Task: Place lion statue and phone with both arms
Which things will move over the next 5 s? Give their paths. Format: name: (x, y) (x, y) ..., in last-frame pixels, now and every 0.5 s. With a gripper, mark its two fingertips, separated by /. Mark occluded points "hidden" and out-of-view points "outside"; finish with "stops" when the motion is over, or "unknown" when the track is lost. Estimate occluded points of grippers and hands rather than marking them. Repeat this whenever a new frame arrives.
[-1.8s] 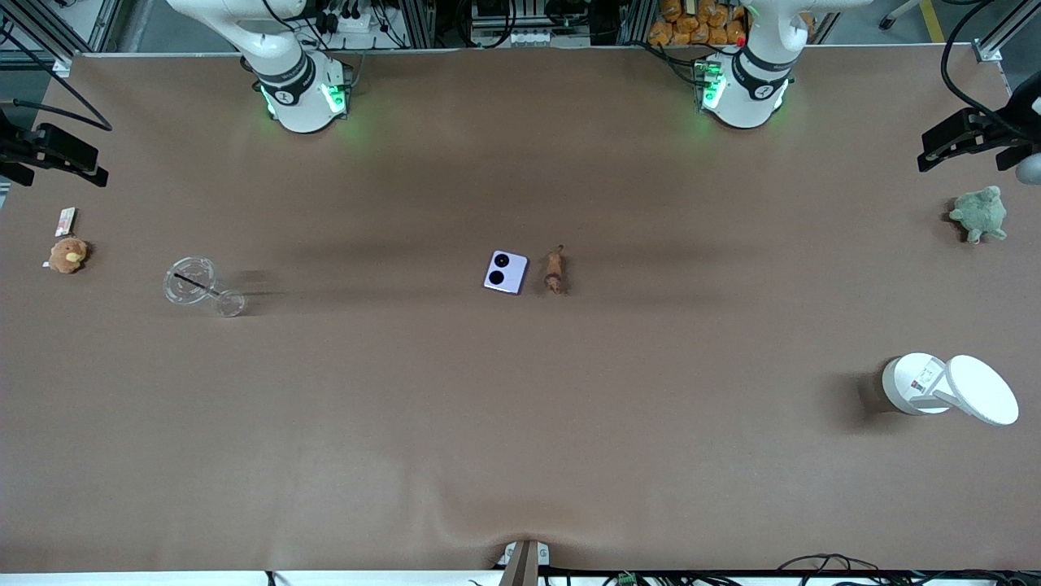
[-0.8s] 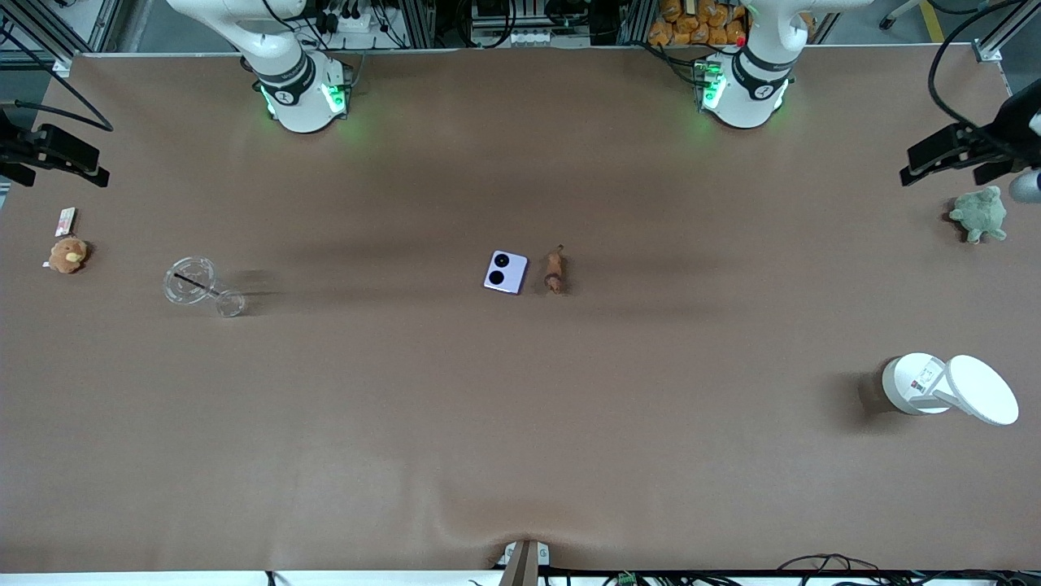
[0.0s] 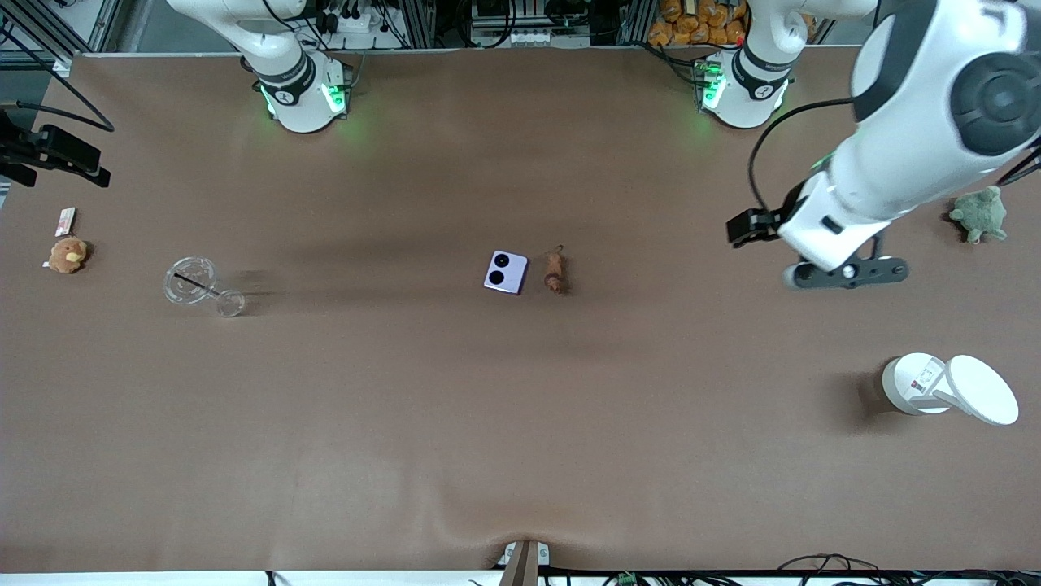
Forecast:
robot's left gripper: (737, 244)/(798, 240) (667, 267)/(724, 262) (609, 284)/(663, 279) (580, 300)/(631, 294) (542, 304)/(591, 298) (517, 284)/(562, 281) (531, 279)/(574, 275) (539, 275)/(569, 272) (547, 280)/(563, 278) (631, 316)/(650, 309) (744, 355)/(762, 346)
robot's right gripper: (38, 181)/(106, 181) (38, 181)/(107, 181) (43, 183)/(111, 183) (45, 186)/(112, 186) (46, 187)/(113, 187) (50, 191)/(117, 191) (52, 193)/(118, 193) (61, 199)/(126, 199) (88, 213)/(151, 211) (171, 231)/(229, 224) (294, 260)/(348, 263)

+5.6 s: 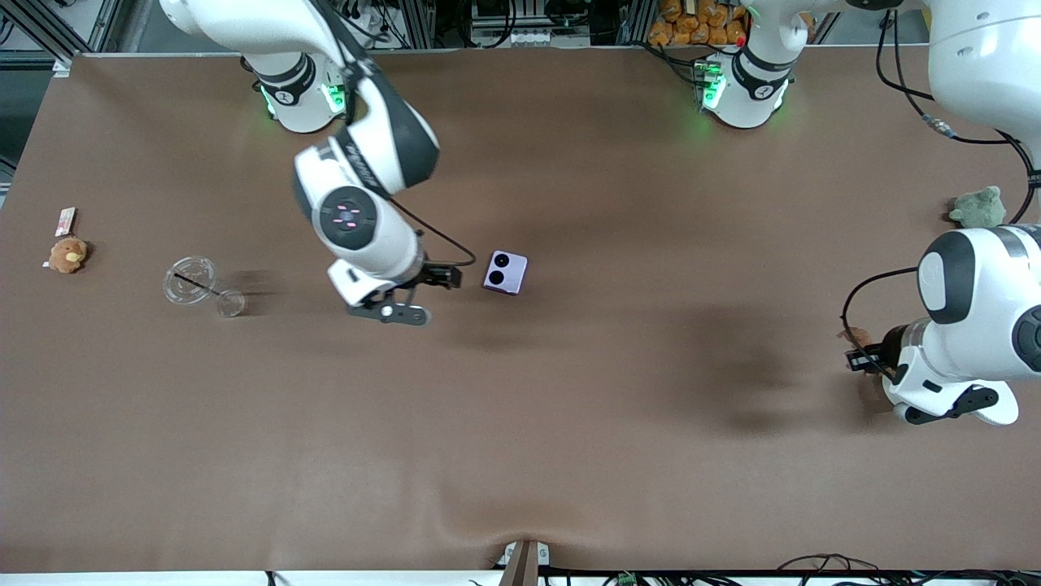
brown lion statue: (859, 345) (872, 344) (863, 352) (847, 363) (839, 370) stops
lavender flip phone: (506, 272) (506, 272) (506, 272) (506, 272) (506, 272) (504, 273) (497, 279) (475, 294) (433, 314) (393, 320) (341, 316)
robot's left gripper: (854, 357)/(873, 352) (865, 350)/(885, 347) (848, 363)/(867, 361) (836, 368)/(854, 366) (824, 372)/(866, 369) (840, 376)/(892, 373) (855, 331)/(916, 327) (880, 242)/(947, 237) (873, 206)/(942, 205) stops
robot's right gripper: (402, 277)/(449, 284) (451, 278)/(494, 287) (476, 275)/(516, 282) (482, 274)/(523, 280) (483, 278)/(523, 284) (487, 277)/(522, 282) (485, 278)/(519, 283) (456, 295)/(492, 303) (409, 320)/(446, 325) (370, 327)/(407, 330) (320, 322)/(356, 322)

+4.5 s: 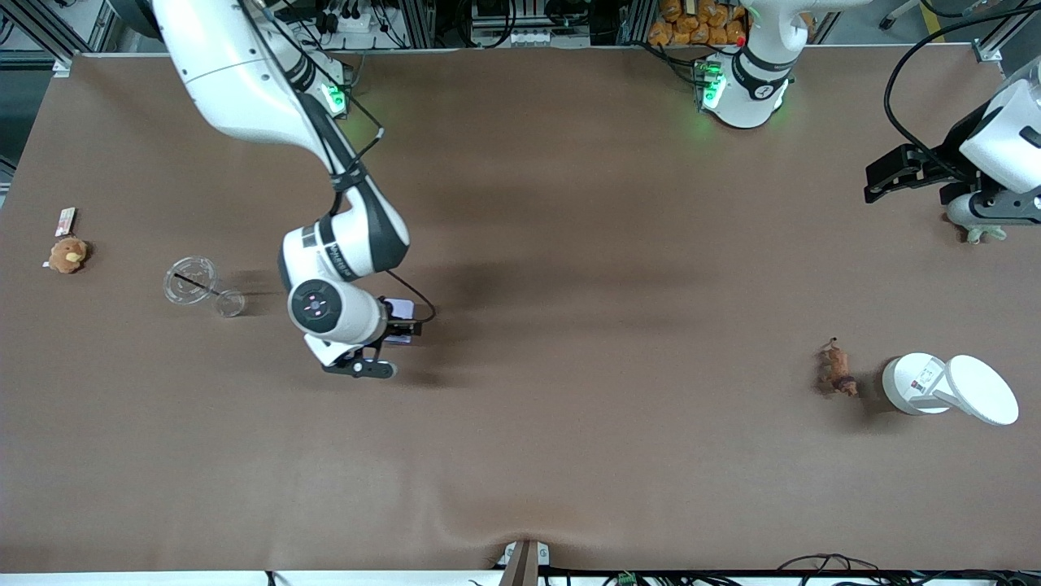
lavender flip phone: (395, 321) (341, 316) (322, 310) (302, 304) stops
robot's right gripper: (372, 327)/(409, 330) (322, 323)/(358, 323) (295, 313)/(329, 311) (276, 312)/(309, 310) (278, 310)/(316, 307) (261, 311)/(302, 306) (225, 332)/(273, 324) (156, 327)/(216, 315) (90, 229)/(157, 230) (75, 168)/(141, 172) (71, 169)/(133, 179)

